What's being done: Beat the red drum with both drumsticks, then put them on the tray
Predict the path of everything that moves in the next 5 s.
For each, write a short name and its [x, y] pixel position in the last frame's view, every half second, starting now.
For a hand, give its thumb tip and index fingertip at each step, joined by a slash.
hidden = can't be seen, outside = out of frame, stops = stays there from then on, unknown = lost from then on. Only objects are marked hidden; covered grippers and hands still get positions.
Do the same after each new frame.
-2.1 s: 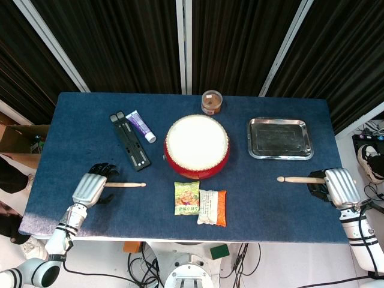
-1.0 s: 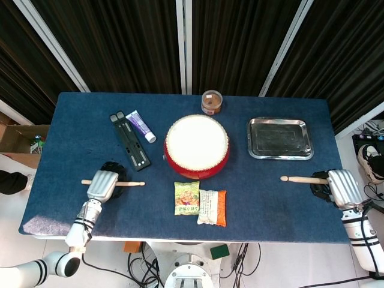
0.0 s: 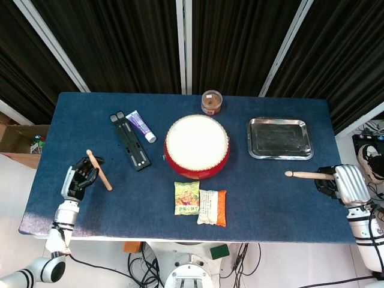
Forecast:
wooden drumstick: [100, 170] [89, 171] [89, 176] [102, 174] [106, 173] [110, 172] [111, 172] [111, 172] [133, 147] [154, 138] [158, 139]
wooden drumstick: [323, 176] [325, 174] [326, 172] [329, 174] [331, 174] [333, 175] [331, 173] [327, 171] [288, 151] [259, 139] [250, 138]
left robot hand: [98, 170]/[104, 161] [94, 168]/[104, 164] [107, 169]/[111, 169] [121, 167]/[121, 171] [127, 166]/[119, 171] [131, 167]/[121, 169] [130, 168]/[119, 168] [127, 169]/[113, 165] [137, 151]/[136, 142] [155, 144]/[157, 134] [159, 145]/[160, 136]
right robot hand: [317, 182]/[318, 173] [319, 179]/[320, 171] [320, 178]/[321, 169] [321, 179]/[323, 171] [324, 180]/[325, 171] [325, 180]/[327, 172] [323, 179]/[325, 170] [318, 177]/[320, 168] [283, 158]/[283, 148] [257, 144]/[255, 135] [248, 143]/[245, 134]

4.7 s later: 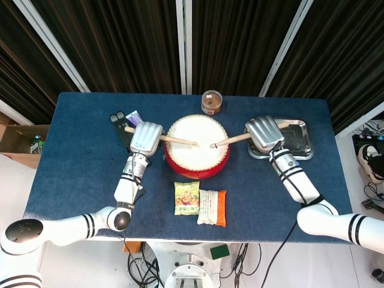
wooden drumstick: [161, 137] [156, 140] [154, 137] [155, 137] [157, 141] [157, 142] [138, 135] [121, 130] [117, 132] stops
wooden drumstick: [250, 136] [250, 140] [247, 137] [245, 130] [244, 127] [242, 134] [265, 134] [284, 135] [280, 139] stops
left robot hand: [161, 143]/[164, 134] [157, 146]/[157, 137] [154, 144]/[155, 134] [155, 144]/[158, 134] [157, 147]/[158, 137] [157, 148]/[158, 139] [140, 142]/[140, 131] [125, 137]/[124, 126] [121, 139]/[119, 128] stops
right robot hand: [248, 140]/[246, 131] [248, 145]/[244, 135] [247, 142]/[243, 132] [246, 136]/[243, 126] [245, 133]/[242, 124] [242, 139]/[239, 128] [266, 139]/[264, 129] [284, 140]/[283, 131] [281, 144]/[280, 134] [281, 144]/[280, 135] [283, 147]/[282, 132]

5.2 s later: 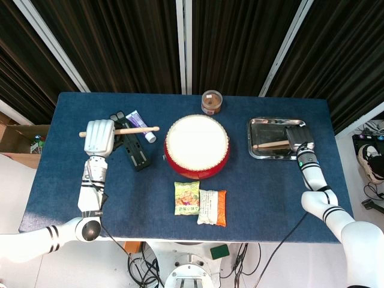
wooden drumstick: [119, 131] [141, 139] [160, 139] [168, 137] [170, 136] [171, 137] [170, 138] [177, 138] [206, 136] [238, 134] [293, 125]
left robot hand: [122, 139]/[121, 127] [143, 145]/[144, 134] [161, 144]/[163, 133] [168, 143]/[170, 132] [171, 142]/[173, 131] [172, 143]/[174, 132] [172, 144]/[174, 133] [169, 145]/[171, 130] [157, 143]/[159, 118] [134, 133]/[132, 106] [120, 132]/[114, 105]
right robot hand: [284, 149]/[284, 130] [276, 148]/[274, 126] [240, 146]/[237, 125] [205, 146]/[201, 129] [191, 143]/[188, 130] [188, 143]/[187, 133] [187, 143]/[186, 135] [191, 143]/[189, 135] [210, 140]/[209, 132] [245, 139]/[243, 129] [289, 131]/[291, 117]

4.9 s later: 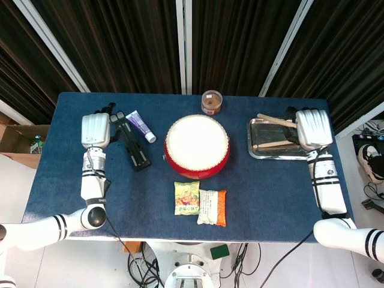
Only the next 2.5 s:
wooden drumstick: [289, 124] [307, 130] [274, 129] [270, 133] [270, 134] [265, 126]
left robot hand: [120, 131]/[114, 104] [118, 137]/[112, 109] [109, 141]/[102, 115] [103, 144]/[96, 118] [100, 145]/[92, 120] [95, 146]/[88, 120]
right robot hand: [286, 130]/[288, 116] [304, 134]/[302, 118] [275, 133]/[278, 119] [266, 130]/[282, 122] [269, 131]/[284, 123] [270, 128]/[289, 122]

